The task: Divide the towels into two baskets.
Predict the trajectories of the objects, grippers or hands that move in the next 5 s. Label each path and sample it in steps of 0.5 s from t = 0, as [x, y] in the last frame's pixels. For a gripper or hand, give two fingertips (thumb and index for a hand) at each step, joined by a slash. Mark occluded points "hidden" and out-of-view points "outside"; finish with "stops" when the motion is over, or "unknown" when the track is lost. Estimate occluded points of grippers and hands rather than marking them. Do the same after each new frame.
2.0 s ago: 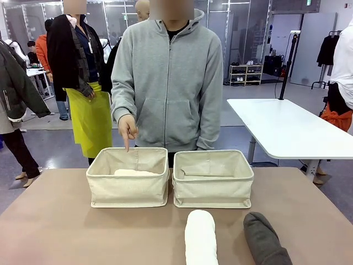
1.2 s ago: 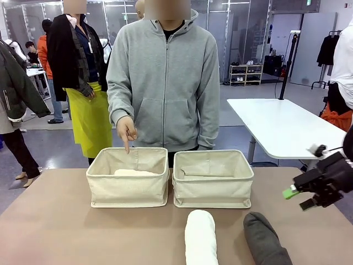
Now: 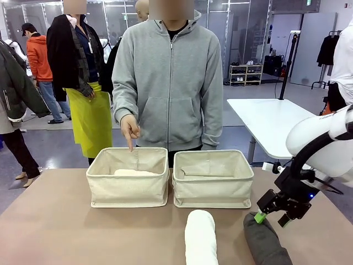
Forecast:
dark gray rolled towel: [267, 243] [266, 244] [265, 244] [269, 239] [282, 227] [287, 218] [279, 212] [236, 179] [193, 146] [167, 146] [145, 155]
robot's right gripper: [279, 225]/[257, 220] [272, 231]/[249, 229] [264, 234]/[249, 234] [259, 234]/[253, 234] [269, 214]/[259, 215] [266, 197]/[261, 205] [266, 198]/[262, 205] [242, 184]/[241, 193] [176, 144]/[178, 152] [137, 141]/[139, 148] [126, 152]/[127, 159]

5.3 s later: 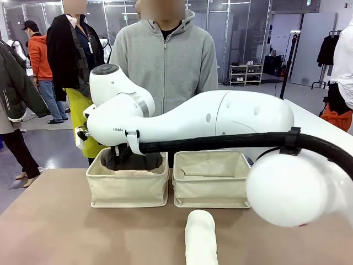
robot's right gripper: [118, 153]/[119, 162] [119, 153]/[120, 168] [119, 148]/[120, 166] [120, 149]/[121, 167] [120, 149]/[121, 167] [120, 147]/[121, 165] [138, 131]/[131, 148] [176, 151]/[162, 161] [182, 161]/[170, 160] [224, 191]/[217, 183] [272, 180]/[268, 167]

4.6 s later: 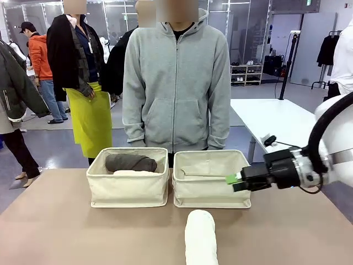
human hand: outside outside outside [162, 155]/[157, 165] [174, 148]/[172, 160] [190, 138]/[190, 154] [190, 135]/[192, 151] [186, 134]/[189, 150] [185, 135]/[188, 152] [188, 137]/[190, 153] [190, 137]/[193, 154]
robot's right gripper: [230, 189]/[225, 181] [287, 181]/[284, 167] outside outside outside outside outside outside outside outside outside

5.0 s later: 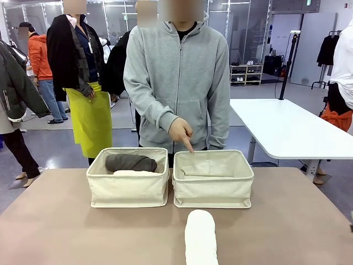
white rolled towel: [201, 242] [201, 242] [201, 242] [201, 242] [201, 242] [198, 243] [194, 243] [194, 243] [194, 243] [204, 234] [212, 229]
robot's right gripper: outside [303, 208]/[296, 197] [258, 198]/[239, 191] [232, 220]/[207, 217] [228, 235]/[201, 233] [219, 246]/[192, 240] [208, 253]/[188, 248] [198, 252]/[189, 250] [195, 249]/[191, 248] [203, 237]/[195, 236] [212, 228]/[203, 227]

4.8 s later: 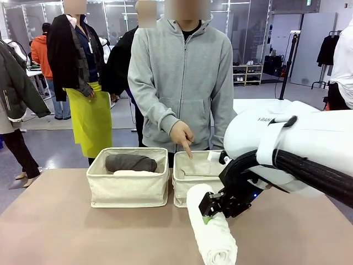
white rolled towel: [212, 226] [213, 232] [214, 212] [216, 185] [218, 158] [218, 152] [213, 156] [210, 163] [209, 169] [209, 173] [209, 173]
robot's right gripper: [212, 224]/[203, 224] [212, 233]/[203, 232] [225, 213]/[219, 219] [225, 172]/[224, 179] [216, 150]/[218, 157] [218, 148]/[220, 154] [214, 152]/[216, 158] [209, 159]/[211, 164] [208, 158]/[212, 169] stops

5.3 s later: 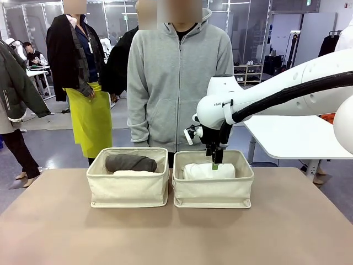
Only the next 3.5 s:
robot's right gripper: [209, 155]/[214, 167] [210, 154]/[215, 167] [232, 149]/[235, 162] [279, 169]/[280, 173] [329, 196]/[334, 186] outside stops

